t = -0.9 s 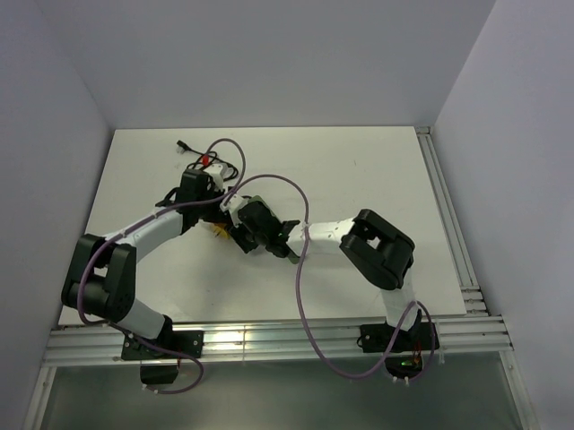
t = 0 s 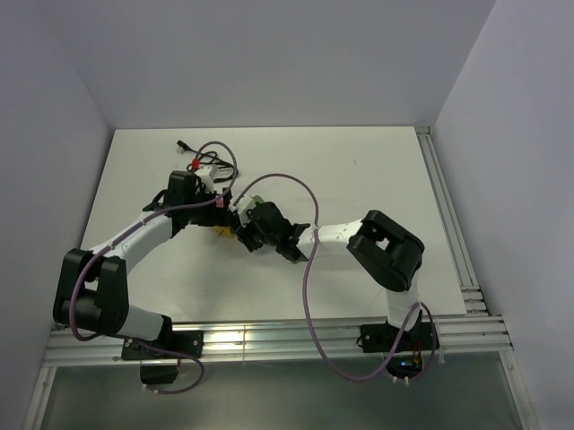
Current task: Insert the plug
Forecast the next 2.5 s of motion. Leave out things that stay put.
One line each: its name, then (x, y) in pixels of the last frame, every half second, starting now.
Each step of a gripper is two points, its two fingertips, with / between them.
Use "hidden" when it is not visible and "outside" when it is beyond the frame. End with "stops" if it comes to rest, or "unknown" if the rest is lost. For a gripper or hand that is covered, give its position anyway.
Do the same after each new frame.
yellow cube adapter: (225, 228) (235, 210) stops
robot's left gripper: (216, 219)/(241, 220) (215, 222)/(239, 221) (184, 216)/(212, 209) (177, 214)/(206, 206) stops
robot's right gripper: (239, 236)/(248, 227) (245, 225)/(254, 216) (243, 225)/(252, 216) (241, 225)/(250, 217) (235, 223)/(249, 212) (239, 208)/(260, 195)

